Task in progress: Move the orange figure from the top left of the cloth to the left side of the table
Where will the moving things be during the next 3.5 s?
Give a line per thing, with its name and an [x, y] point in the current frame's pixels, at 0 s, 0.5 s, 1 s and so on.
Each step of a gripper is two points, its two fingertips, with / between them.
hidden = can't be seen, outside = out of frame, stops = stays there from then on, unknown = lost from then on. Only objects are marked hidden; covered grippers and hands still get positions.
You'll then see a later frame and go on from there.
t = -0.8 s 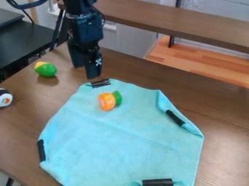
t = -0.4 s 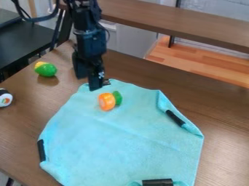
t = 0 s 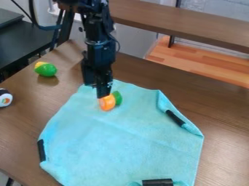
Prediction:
orange toy carrot with green top: [110, 101] [110, 101] [110, 101] [108, 100] [89, 84] [64, 80] [40, 84] [37, 84]
black robot gripper: [89, 84]/[103, 97] [98, 89]/[112, 103] [104, 96]/[117, 108] [104, 99]/[114, 109] [85, 83]/[97, 92] [60, 80]/[71, 88] [36, 83]/[48, 91] [32, 82]/[44, 91]

